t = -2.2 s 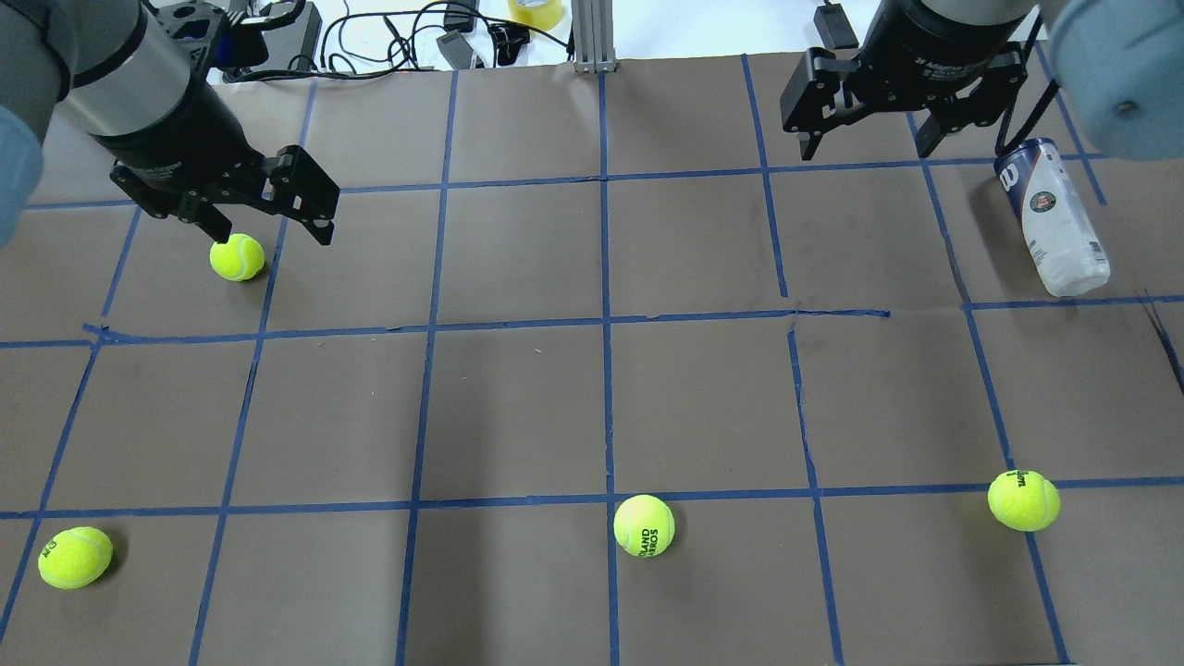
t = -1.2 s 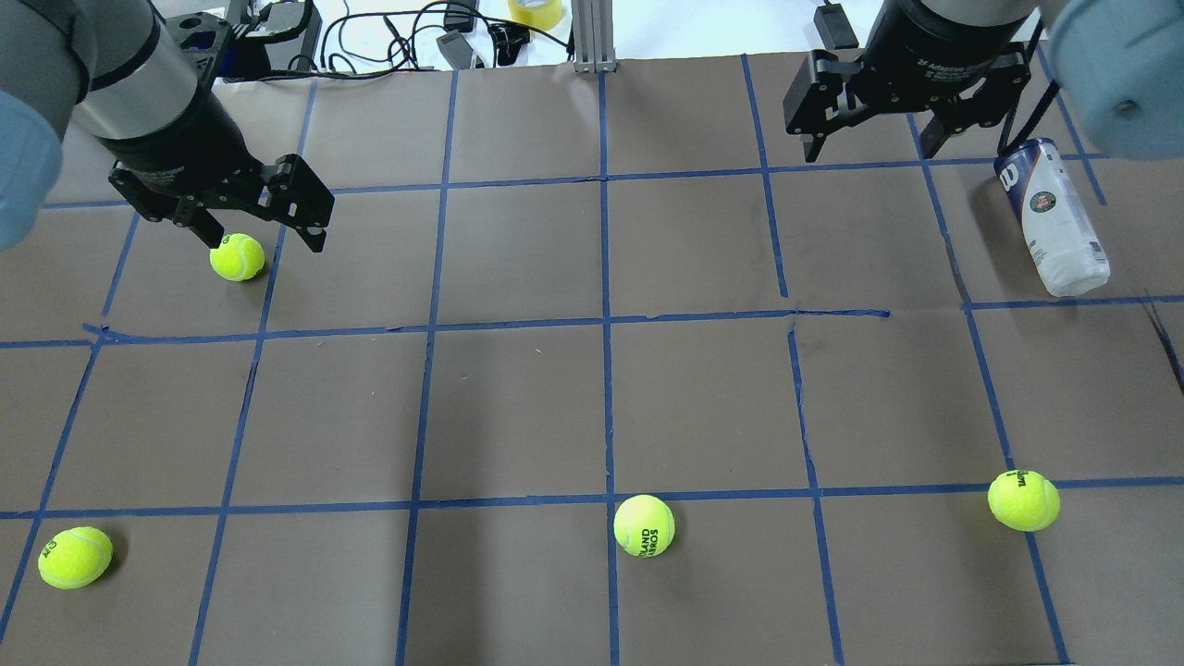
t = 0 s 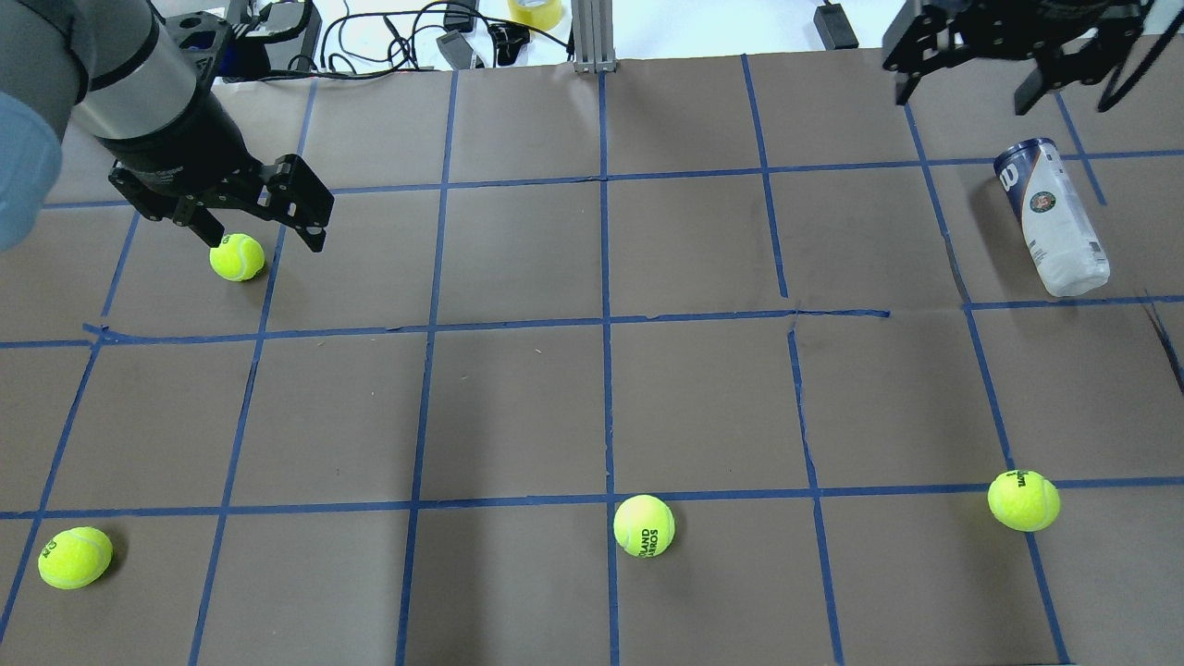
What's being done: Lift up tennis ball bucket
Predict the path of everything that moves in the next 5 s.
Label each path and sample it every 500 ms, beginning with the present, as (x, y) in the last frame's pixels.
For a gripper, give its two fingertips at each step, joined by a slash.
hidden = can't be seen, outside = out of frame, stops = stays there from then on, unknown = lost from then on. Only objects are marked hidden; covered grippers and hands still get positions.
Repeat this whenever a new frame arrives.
white and blue tennis ball can: (1053, 216) (1053, 216) (1053, 216) (1053, 216) (1053, 216) (1053, 216) (1053, 216) (1055, 210) (1022, 187) (914, 181) (775, 184)
robot's left gripper: (225, 240)/(318, 244) (223, 241)/(317, 244) (225, 244)/(319, 246) (225, 243)/(319, 246) (226, 241)/(319, 244) (227, 234)/(320, 237) (226, 230)/(319, 234) (221, 225)/(315, 229) (205, 222)/(299, 223) (142, 219)/(237, 211) (134, 221)/(230, 213)
robot's right gripper: (903, 97)/(1013, 106) (1038, 112)/(1139, 117) (1060, 171)/(1139, 165) (1043, 201)/(1110, 188) (1026, 218)/(1088, 206) (1020, 225)/(1078, 214) (1020, 228)/(1073, 219) (1025, 224)/(1074, 215) (994, 200)/(1042, 187) (861, 181)/(897, 154) (749, 189)/(765, 150)

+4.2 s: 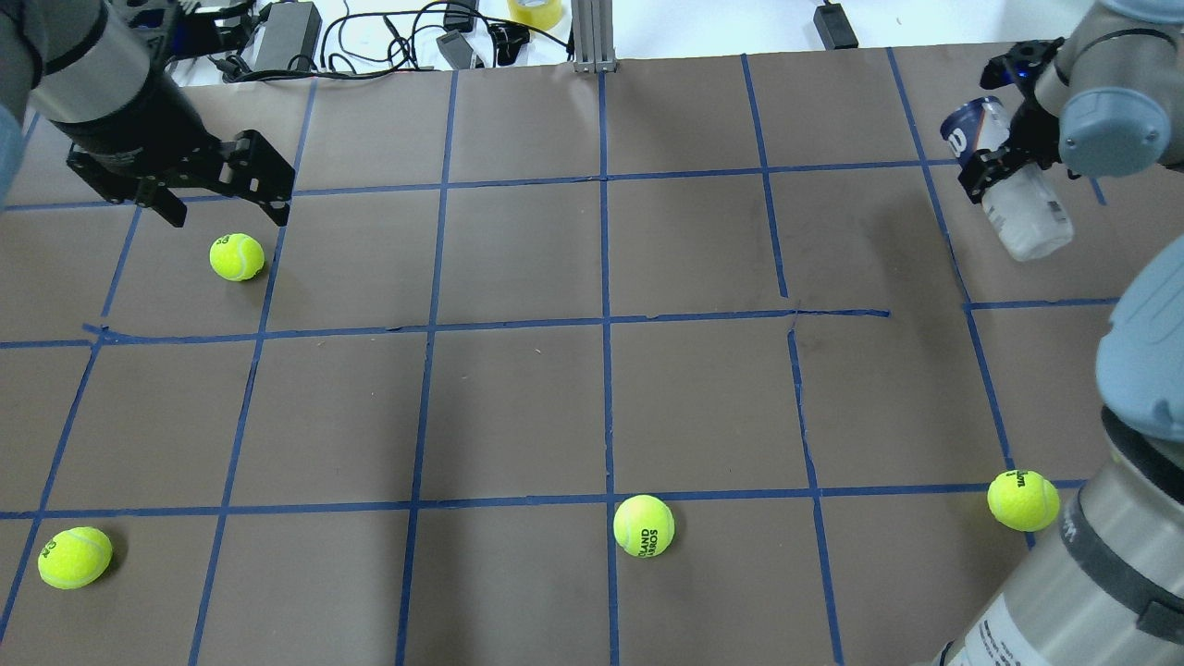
white and blue tennis ball can: (1008, 179) (869, 182) (731, 185) (610, 190) (558, 208) (530, 221) (520, 227) stops
robot's left gripper: (177, 219)/(271, 216) (137, 220)/(233, 211) (130, 221)/(226, 213) (129, 225)/(225, 216) (128, 226)/(224, 217) (128, 228)/(224, 219) (130, 229)/(225, 220) (130, 229)/(225, 220) (143, 227)/(236, 217) (232, 197)/(308, 173) (338, 191)/(392, 161)
robot's right gripper: (961, 190)/(1007, 173) (817, 183)/(846, 152) (715, 196)/(725, 156) (611, 217)/(608, 178) (563, 229)/(558, 200) (533, 246)/(528, 216) (527, 252)/(519, 197) (526, 237)/(517, 178) (579, 175)/(576, 109) (710, 120)/(732, 46) (731, 116)/(802, 63)

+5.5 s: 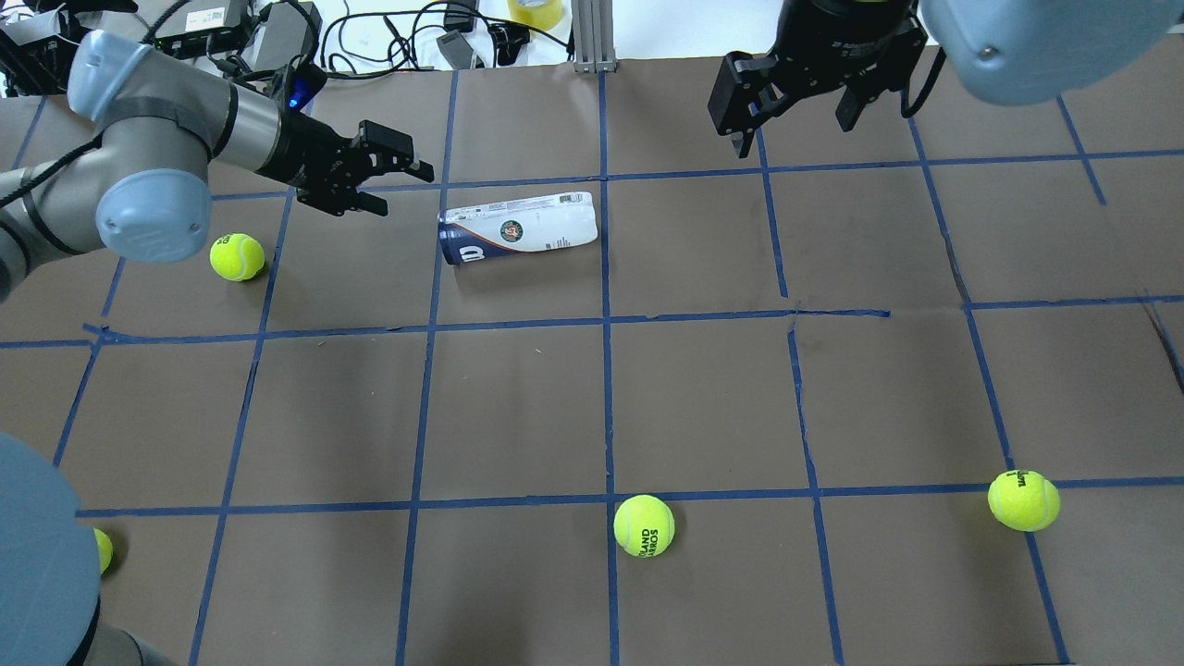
white and blue tennis ball can: (520, 228) (520, 228) (522, 227) (532, 217) (505, 175) (481, 146) (471, 176) (470, 194) (476, 197) stops
robot's left gripper: (398, 217)/(439, 185) (432, 235)/(466, 203) (453, 243)/(486, 211) (471, 220)/(485, 204) (468, 151)/(469, 149) (469, 99)/(469, 99) (475, 139)/(475, 139) (478, 163)/(478, 163) (488, 168)/(488, 168) (493, 172)/(493, 172) (479, 168)/(507, 175)
robot's right gripper: (749, 153)/(850, 136) (767, 147)/(877, 146) (790, 150)/(904, 150) (787, 169)/(897, 164) (792, 170)/(901, 163) (802, 173)/(911, 168) stops

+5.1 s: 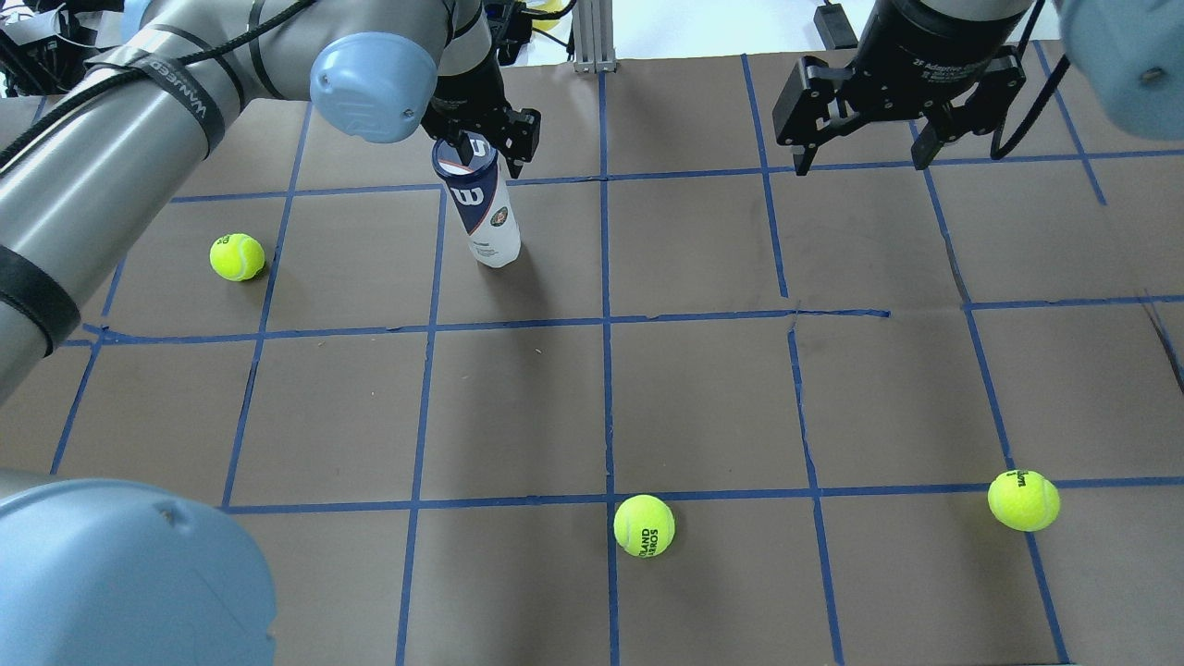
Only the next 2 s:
robot's left gripper: (472, 163)/(511, 173) (431, 118)/(505, 136) (300, 79)/(385, 85) (253, 138)/(339, 138) (250, 173)/(337, 173)

